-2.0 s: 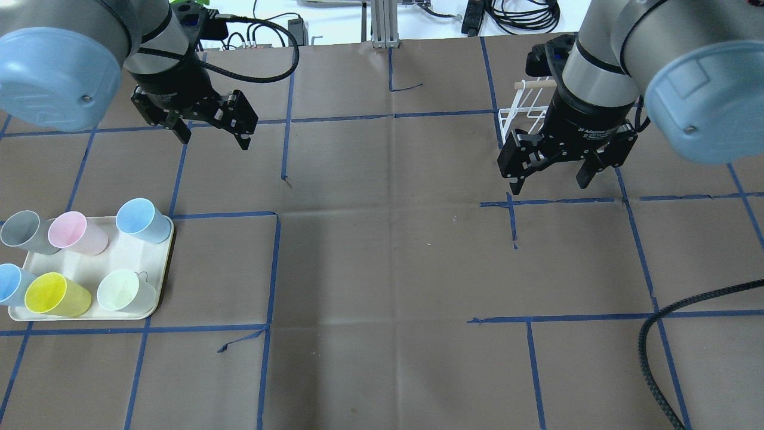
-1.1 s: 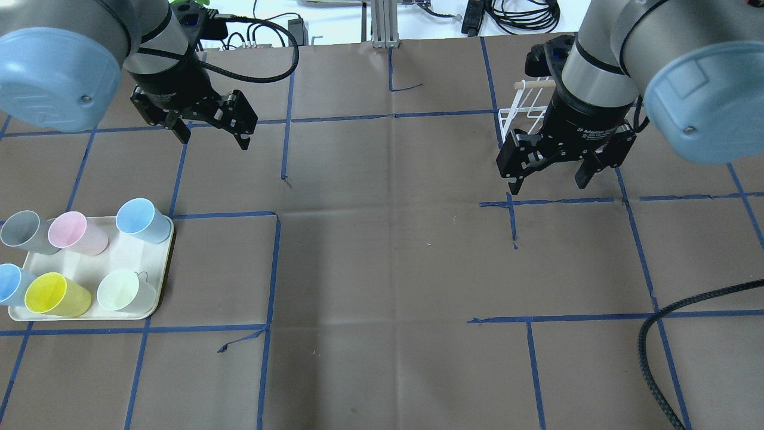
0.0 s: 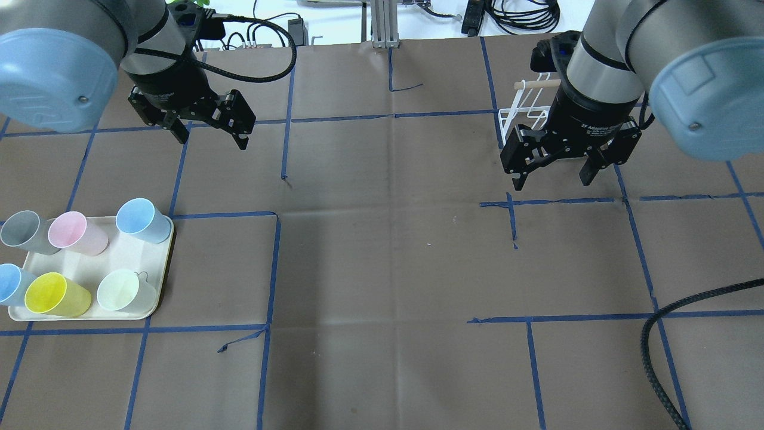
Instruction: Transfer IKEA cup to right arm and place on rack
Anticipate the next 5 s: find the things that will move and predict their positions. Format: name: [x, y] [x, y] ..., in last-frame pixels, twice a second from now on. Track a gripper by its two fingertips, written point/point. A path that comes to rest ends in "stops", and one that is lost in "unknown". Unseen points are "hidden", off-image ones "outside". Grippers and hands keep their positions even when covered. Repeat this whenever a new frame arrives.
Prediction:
light blue cup: [143, 221] [143, 221] [143, 221] [143, 221] [143, 221] [143, 221] [143, 221] [143, 221] [142, 223] [140, 225] [117, 211]
robot's left gripper: [189, 140]/[244, 145] [186, 142]/[240, 147] [143, 154]/[194, 161] [83, 182]/[130, 188] [87, 202]/[132, 204] [115, 206]/[158, 207] [133, 218]/[174, 220] [139, 225]/[179, 226] [150, 227]/[174, 228] [153, 222]/[154, 222] [123, 197]/[124, 197]

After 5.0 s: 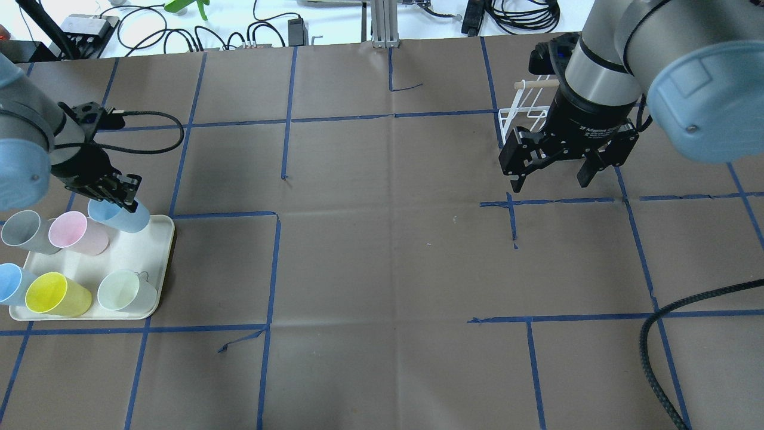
light blue cup: [118, 214] [109, 150] [155, 108] [234, 88] [304, 91] [348, 97] [359, 101] [360, 107] [361, 114] stops
robot's left gripper: [124, 198]/[125, 198] [114, 140]/[116, 140] [173, 94]/[174, 95] [249, 81]/[250, 81] [314, 105]/[315, 106] [359, 108]/[360, 108] [364, 118]/[365, 119] [362, 123]/[363, 123] [367, 127]/[368, 127] stops
robot's right gripper: [516, 187]/[577, 183] [502, 142]/[558, 139] [435, 85]/[484, 100] [407, 65]/[446, 103] [405, 79]/[428, 128] [414, 72]/[423, 128] [420, 85]/[423, 138] [418, 97]/[419, 149] [400, 96]/[403, 147] [390, 88]/[394, 138] [380, 85]/[385, 135]

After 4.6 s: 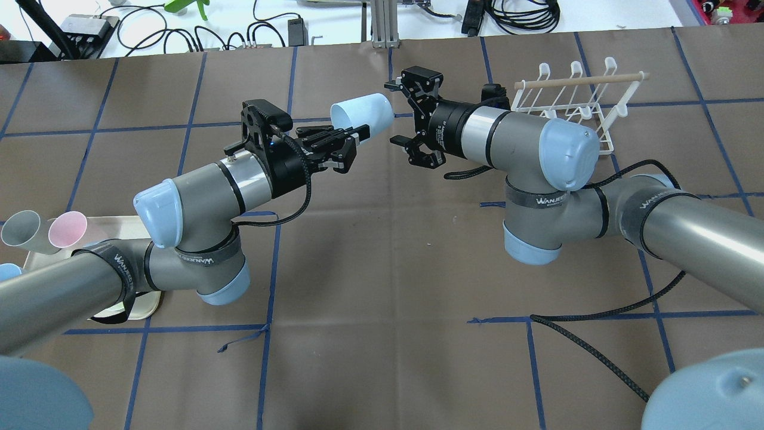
light blue cup: [362, 115] [362, 115] [362, 115] [362, 116] [361, 116] [361, 114] [361, 114] [372, 98] [403, 82] [466, 55] [503, 41]
robot's left gripper: [368, 128]/[369, 129] [368, 128]/[369, 129] [368, 128]/[369, 129] [369, 128]/[370, 129] [369, 128]/[370, 129] [364, 125]/[372, 129] [341, 118]/[375, 135] [287, 112]/[320, 123] [258, 97]/[291, 99] [260, 74]/[301, 67] [235, 109]/[285, 102]
robot's right gripper: [389, 87]/[393, 137] [378, 86]/[384, 135] [368, 92]/[375, 141] [364, 95]/[371, 142] [362, 96]/[368, 132] [362, 94]/[367, 129] [362, 92]/[367, 128] [370, 74]/[377, 110] [410, 54]/[425, 82] [454, 42]/[482, 52] [504, 17]/[537, 14]

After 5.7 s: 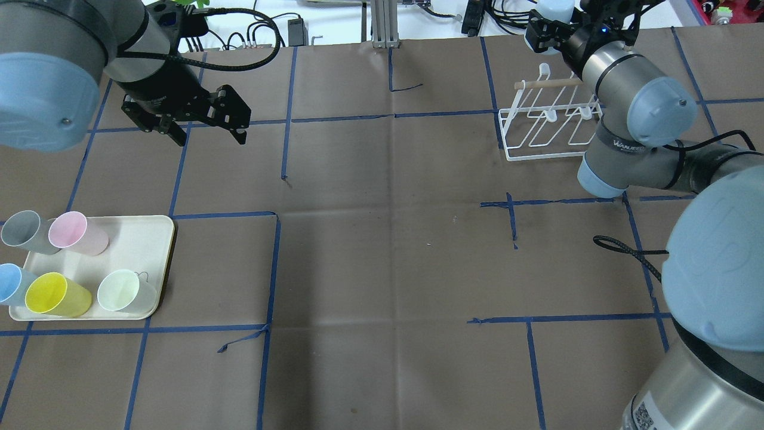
light blue cup: [549, 23] [546, 31] [545, 39] [545, 49] [544, 60] [539, 77] [537, 84] [538, 82] [538, 82] hidden hidden
pale greenish-white cup: [127, 293] [127, 293] [127, 293] [127, 293] [127, 293] [127, 293] [127, 293] [127, 293] [126, 292] [102, 279] [79, 264]
robot's left gripper: [188, 142]/[243, 140] [191, 160]/[246, 158] [191, 194]/[246, 194] [136, 224]/[187, 224] [85, 256]/[133, 255] [96, 276]/[143, 270] [117, 286]/[162, 281] [123, 294]/[167, 290] [122, 296]/[160, 293] [130, 291]/[133, 291] [100, 260]/[101, 260]
robot's right gripper: [534, 14]/[566, 11] [531, 26]/[562, 22] [529, 34]/[559, 31] [532, 42]/[562, 39] [531, 50]/[561, 48] [529, 49]/[569, 46] [518, 15]/[561, 8] outside outside outside/[461, 21] [419, 12]/[432, 58]

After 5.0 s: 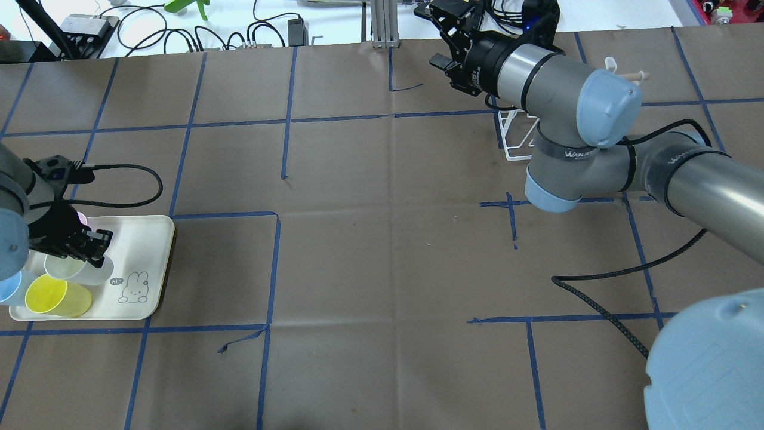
pale greenish-white cup: [79, 266] [78, 185] [112, 93] [187, 50] [253, 40] [281, 61] [307, 78] [334, 88] [354, 97] stops
robot's left gripper: [100, 263]/[101, 263] [92, 181]/[94, 181] [121, 90]/[122, 90] [207, 34]/[207, 34] [264, 56]/[265, 56] [295, 75]/[296, 75] [315, 90]/[316, 90] [351, 102]/[352, 102] [365, 111]/[365, 112] stops
robot's right gripper: [419, 10]/[432, 57] [410, 48]/[419, 95] [409, 53]/[418, 100] [410, 53]/[418, 100] [409, 58]/[418, 105] [409, 69]/[418, 114] [415, 67]/[419, 114] [423, 68]/[425, 113] [425, 75]/[426, 119] [414, 97]/[417, 139] [400, 95]/[402, 138]

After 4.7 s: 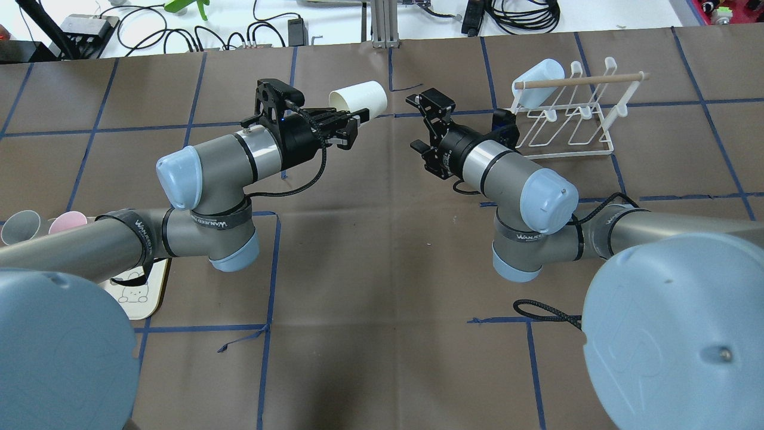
robot's left gripper: [367, 112]/[368, 112] [368, 111]/[368, 111] [367, 110]/[368, 110] [367, 109]/[368, 109] [367, 109]/[368, 109] [367, 109]/[368, 109] [367, 108]/[368, 108] [367, 107]/[368, 108] [367, 107]/[368, 107] [364, 104]/[368, 105] [350, 101]/[375, 110]
robot's right gripper: [408, 100]/[411, 142] [397, 89]/[399, 133] [388, 86]/[390, 130] [377, 79]/[379, 125] [371, 74]/[373, 120] [362, 77]/[366, 122] [360, 79]/[364, 123] [358, 79]/[362, 122] [358, 76]/[361, 114] stops

